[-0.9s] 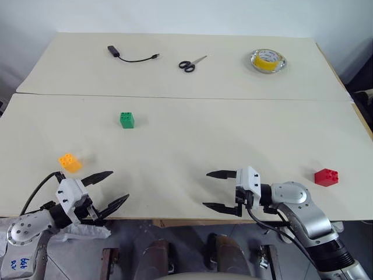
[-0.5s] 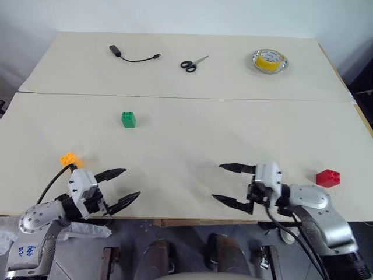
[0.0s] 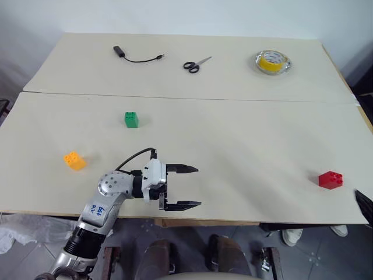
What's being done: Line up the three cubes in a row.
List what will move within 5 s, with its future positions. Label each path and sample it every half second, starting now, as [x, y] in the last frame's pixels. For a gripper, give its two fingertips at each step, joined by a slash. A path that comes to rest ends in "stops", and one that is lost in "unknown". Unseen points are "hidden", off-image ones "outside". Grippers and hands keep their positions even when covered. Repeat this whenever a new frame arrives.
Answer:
red cube: [330, 180] [325, 175] [332, 180] [330, 179] [267, 162] [228, 159] stops
green cube: [132, 120] [126, 123] [132, 120] [133, 120] [127, 121] [127, 120] [129, 120] [130, 119] [130, 119] [132, 119] [141, 121]
left gripper: [199, 170]/[202, 202] [198, 164]/[199, 194] [194, 164]/[197, 194] [192, 163]/[197, 192] [169, 166]/[178, 192] [148, 169]/[161, 192] [125, 168]/[144, 186] [87, 179]/[113, 187] [102, 140]/[133, 140] [117, 121]/[147, 120] [133, 117]/[149, 119]
right gripper: [372, 163]/[355, 190] [372, 169]/[356, 197] [352, 175]/[325, 181] [339, 175]/[321, 179] [272, 154]/[265, 168] [230, 151]/[228, 165] [220, 147]/[222, 173] [249, 142]/[238, 169] [256, 139]/[242, 166] [248, 139]/[236, 165] [246, 143]/[234, 169]

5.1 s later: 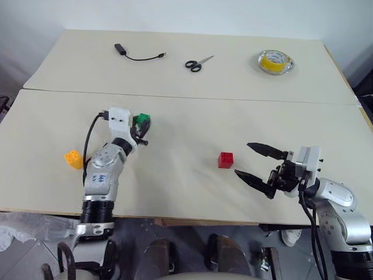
green cube: [143, 121] [178, 154] [177, 155] [175, 156] [179, 156] [181, 156] [179, 156] [181, 156] [181, 156] [178, 156] [178, 155]
yellow cube: [75, 160] [73, 161] [71, 162] [68, 163] [72, 160] [75, 159] [73, 160] [77, 156] [121, 150] [139, 153] [145, 153]
left gripper: [136, 116]/[149, 119] [181, 146]/[180, 159] [174, 132]/[177, 153] [168, 118]/[175, 146] [75, 167]/[98, 175] [31, 187]/[62, 182] [60, 169]/[87, 161] [67, 162]/[85, 156] [113, 146]/[122, 155] [134, 146]/[138, 159] [140, 146]/[143, 160]
right gripper: [246, 144]/[234, 170] [267, 152]/[253, 177] [256, 150]/[243, 176] [245, 148]/[233, 176] [223, 149]/[218, 182] [211, 150]/[210, 186] [211, 150]/[210, 186] [211, 150]/[209, 185] [229, 154]/[226, 186] [239, 156]/[234, 187] [241, 157]/[235, 188]

